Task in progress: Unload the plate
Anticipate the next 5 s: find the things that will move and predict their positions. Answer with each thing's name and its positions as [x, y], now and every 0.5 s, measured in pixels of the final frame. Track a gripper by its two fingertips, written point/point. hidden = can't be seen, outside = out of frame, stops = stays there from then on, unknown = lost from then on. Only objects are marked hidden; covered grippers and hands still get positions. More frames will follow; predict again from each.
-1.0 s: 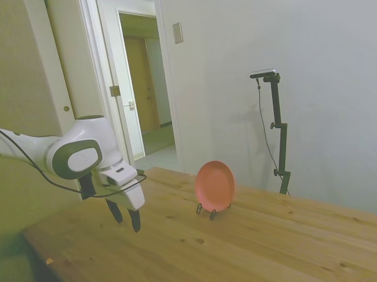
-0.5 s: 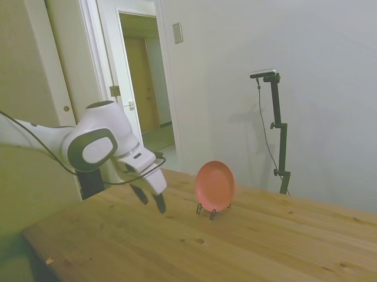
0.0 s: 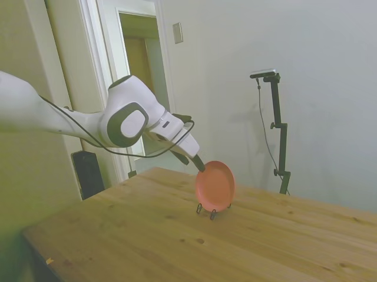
orange plate: [214, 186] [214, 186] [214, 186] [214, 186] [214, 186] [214, 186] [218, 181] [222, 177] [198, 174] [182, 188] [174, 212]
black wire plate stand: [215, 194] [215, 194] [215, 194] [215, 194] [215, 194] [215, 194] [220, 194] [225, 194] stops
gripper: [205, 169]/[190, 163] [212, 168]/[198, 161] [209, 161]/[196, 155] [212, 167]/[201, 160] [213, 167]/[202, 160] [212, 167]/[205, 161] [210, 165]/[208, 163] [207, 161]/[207, 160] [187, 150]/[187, 150] [156, 190]/[156, 190] [159, 214]/[159, 214]

